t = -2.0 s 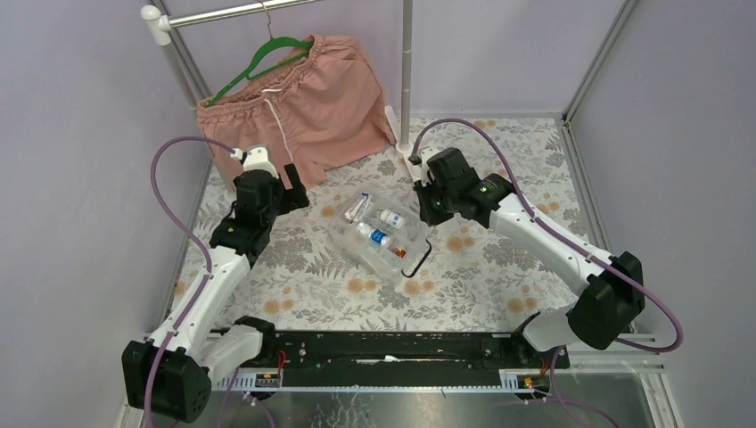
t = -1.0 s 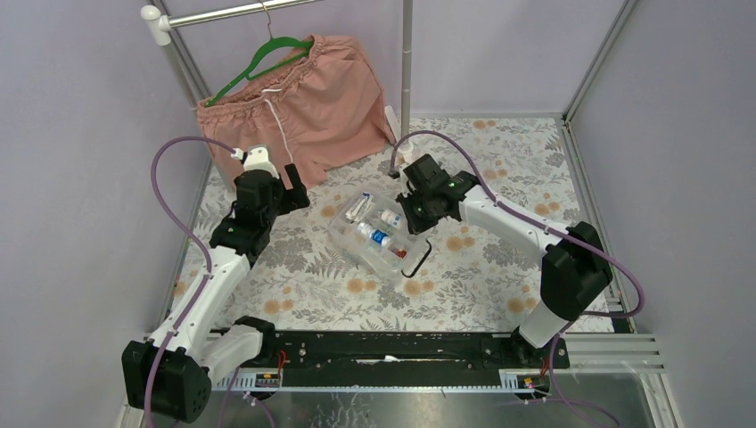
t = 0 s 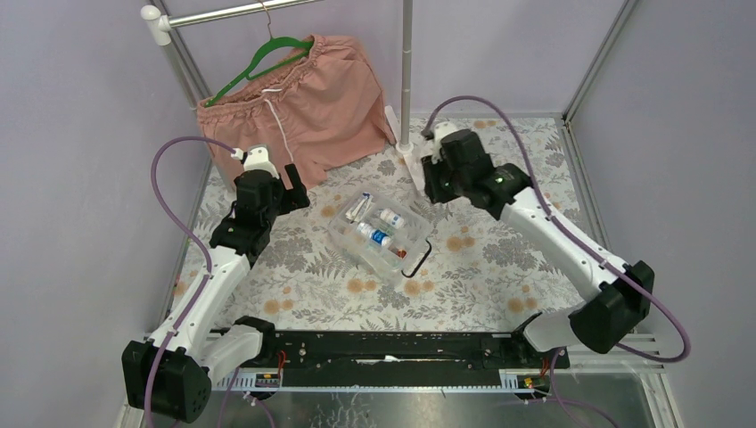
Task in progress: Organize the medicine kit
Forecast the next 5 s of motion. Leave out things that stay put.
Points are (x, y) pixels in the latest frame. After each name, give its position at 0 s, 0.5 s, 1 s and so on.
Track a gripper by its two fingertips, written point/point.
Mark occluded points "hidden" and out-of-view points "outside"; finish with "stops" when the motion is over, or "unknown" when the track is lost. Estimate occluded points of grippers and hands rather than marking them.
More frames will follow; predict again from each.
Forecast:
robot's left gripper: (272, 194)/(304, 187) (274, 194)/(306, 188) (274, 195)/(305, 188) (273, 195)/(305, 189) (273, 196)/(305, 190) (273, 190)/(305, 183) (293, 165)/(323, 164) (327, 149)/(349, 168) (362, 162)/(378, 193) (360, 156)/(377, 185) (374, 159)/(384, 182)
robot's right gripper: (426, 191)/(434, 188) (440, 180)/(451, 177) (409, 173)/(423, 164) (415, 169)/(426, 161) (419, 167)/(420, 166) (423, 164)/(423, 164) (441, 132)/(441, 132) (417, 136)/(417, 136) (395, 150)/(395, 150) (401, 163)/(401, 163) (403, 167)/(403, 167)

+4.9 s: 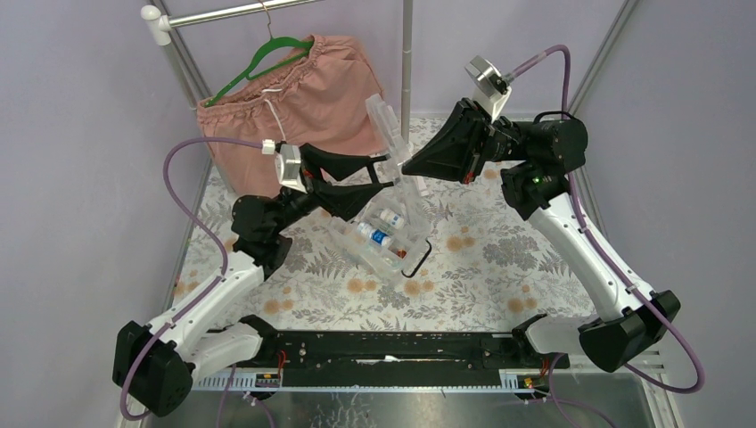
clear lid with black handle: (396, 167) (395, 168) (395, 166) (386, 182) (377, 203) (372, 218) (370, 222) (370, 223) (371, 224) (375, 227) (377, 220)
robot's left gripper: (372, 158)/(383, 182) (384, 170)/(386, 177) (385, 172)/(385, 172) (372, 179)/(372, 179) (362, 204)/(362, 204) (364, 220)/(364, 220) (364, 225)/(364, 225) (363, 225)/(363, 225) (360, 219)/(360, 225) (351, 195)/(355, 222) (310, 158)/(343, 185)
robot's right gripper: (403, 167)/(403, 167) (403, 168)/(403, 168) (407, 183)/(403, 167) (436, 189)/(445, 162) (414, 196)/(420, 174) (390, 225)/(392, 202) (377, 231)/(377, 207) (369, 226)/(369, 212) (365, 217)/(365, 217) (373, 217)/(373, 217) (387, 207)/(387, 207)

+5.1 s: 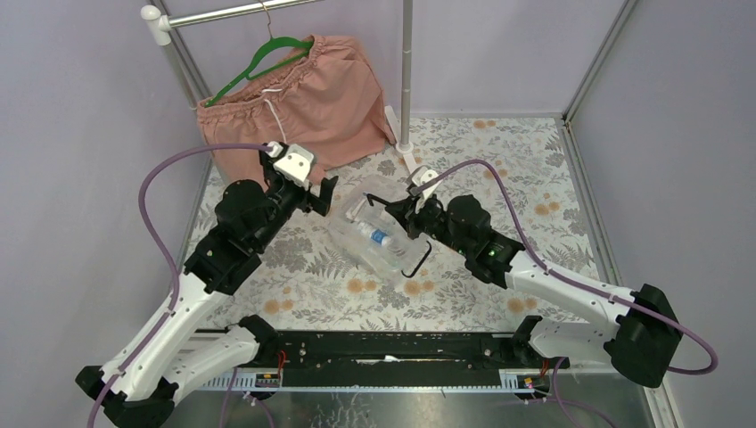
robot's left gripper: (303, 155)/(339, 176) (297, 158)/(335, 167) (299, 162)/(337, 170) (301, 162)/(338, 170) (304, 163)/(341, 172) (307, 163)/(343, 173) (308, 164)/(344, 173) (309, 164)/(345, 172) (315, 175)/(346, 177) (324, 196)/(352, 197) (328, 203)/(355, 205)
robot's right gripper: (388, 204)/(388, 204) (383, 193)/(383, 193) (378, 205)/(378, 205) (380, 213)/(380, 213) (382, 214)/(382, 214) (383, 218)/(383, 218) (387, 226)/(389, 224) (386, 232)/(391, 225) stops

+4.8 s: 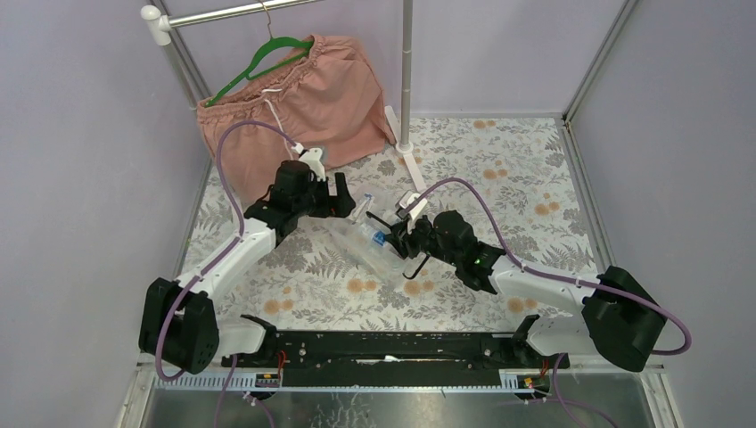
robot's left gripper: (327, 201)/(354, 203) (328, 208)/(351, 210) (330, 208)/(350, 208) (330, 205)/(352, 205) (326, 200)/(353, 200) (319, 189)/(346, 187) (309, 185)/(338, 182) (308, 188)/(336, 185) (319, 192)/(344, 188) (328, 197)/(350, 192) (333, 203)/(354, 198)
robot's right gripper: (384, 236)/(391, 227) (383, 238)/(391, 227) (383, 239)/(390, 228) (384, 240)/(394, 227) (387, 238)/(402, 224) (404, 221)/(422, 213) (379, 227)/(396, 211) (375, 231)/(389, 216) (392, 214)/(411, 203) (395, 229)/(413, 216) (444, 220)/(464, 224)

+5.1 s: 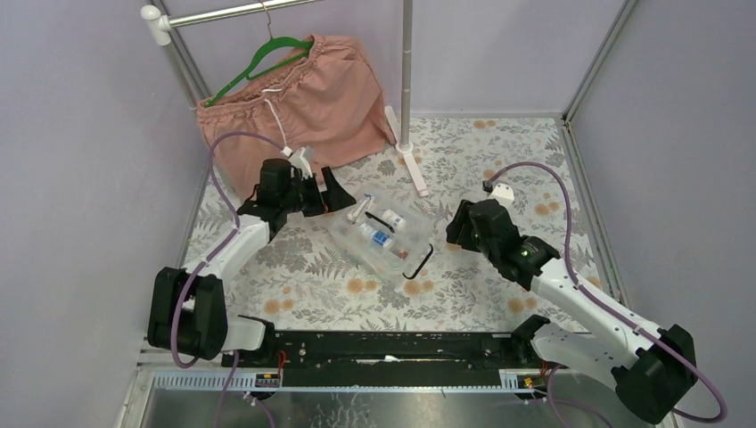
clear plastic medicine box: (380, 236) (390, 239) (399, 242) (404, 246) stops
clear lid with black handle: (380, 231) (390, 233) (399, 235) (404, 238) stops
robot's left gripper: (335, 204)/(355, 200) (337, 218)/(357, 213) (354, 238)/(374, 235) (341, 238)/(365, 235) (335, 226)/(361, 223) (334, 225)/(361, 222) (336, 212)/(364, 211) (380, 194)/(407, 206) (411, 211)/(431, 234) (423, 209)/(436, 240) (432, 219)/(441, 249)
robot's right gripper: (448, 227)/(467, 232) (443, 235)/(463, 240) (447, 230)/(467, 233) (440, 212)/(455, 211) (409, 201)/(409, 201) (408, 235)/(408, 235) (422, 224)/(422, 224) (468, 200)/(479, 202) (473, 218)/(484, 223) (469, 224)/(481, 229) (468, 227)/(480, 232)

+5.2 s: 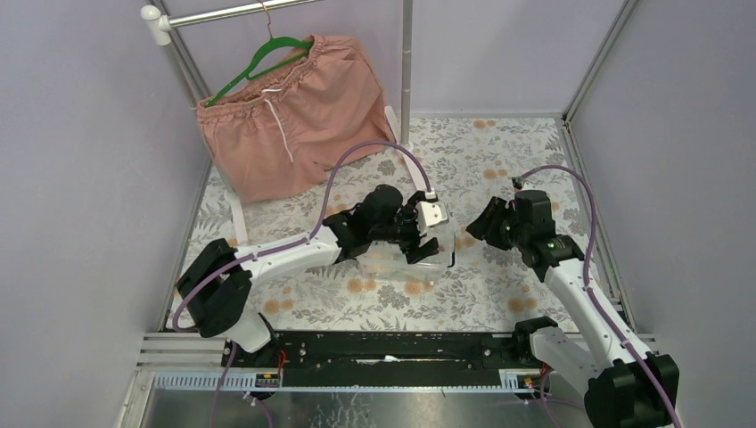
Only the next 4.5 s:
robot's right gripper: (468, 227)/(480, 232) (468, 228)/(480, 233) (467, 247)/(477, 253) (456, 253)/(460, 256) (450, 258)/(450, 258) (453, 249)/(453, 249) (455, 239)/(455, 239) (454, 241)/(454, 241) (458, 230)/(458, 230) (463, 231)/(463, 231)

